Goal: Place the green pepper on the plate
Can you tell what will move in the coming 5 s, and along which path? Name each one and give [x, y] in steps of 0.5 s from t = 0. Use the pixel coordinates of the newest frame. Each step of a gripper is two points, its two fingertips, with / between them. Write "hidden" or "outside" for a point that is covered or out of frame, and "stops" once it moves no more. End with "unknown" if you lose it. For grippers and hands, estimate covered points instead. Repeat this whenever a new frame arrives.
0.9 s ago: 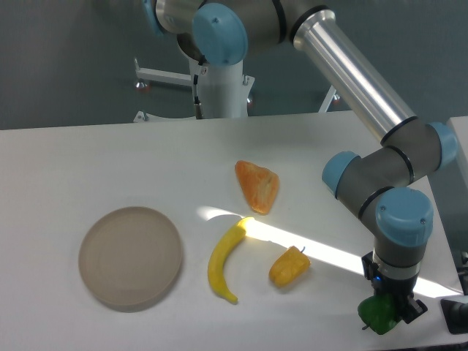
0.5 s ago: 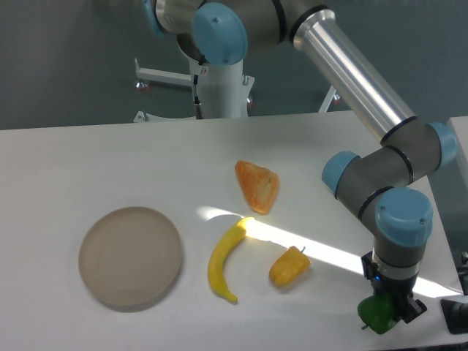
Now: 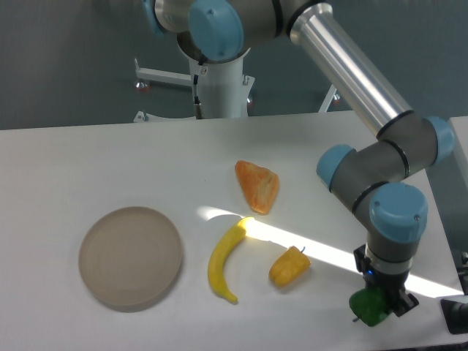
green pepper: [372, 304] [325, 276] [248, 257] [166, 264] [149, 259] [140, 255] [136, 256] [134, 256] stops
gripper: [387, 309]/[377, 297] [342, 279]/[332, 267] [260, 251]/[248, 241] [175, 262]/[165, 252] [160, 257]/[150, 248] [149, 255]/[142, 245] [143, 258]/[137, 248] [143, 258]/[136, 248] [140, 258]/[133, 247] [141, 258]/[132, 245] [143, 260]/[130, 243]

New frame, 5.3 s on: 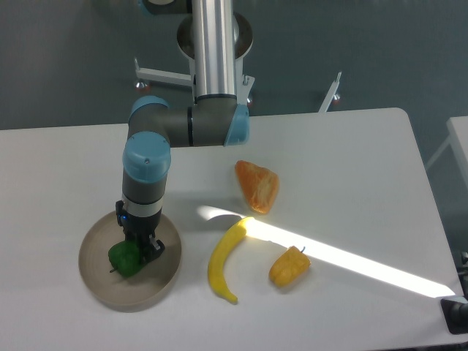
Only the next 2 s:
gripper: [143, 260]/[130, 243] [144, 261]/[129, 242] [146, 263]/[126, 237] [165, 261]/[140, 233] [221, 263]/[191, 236]

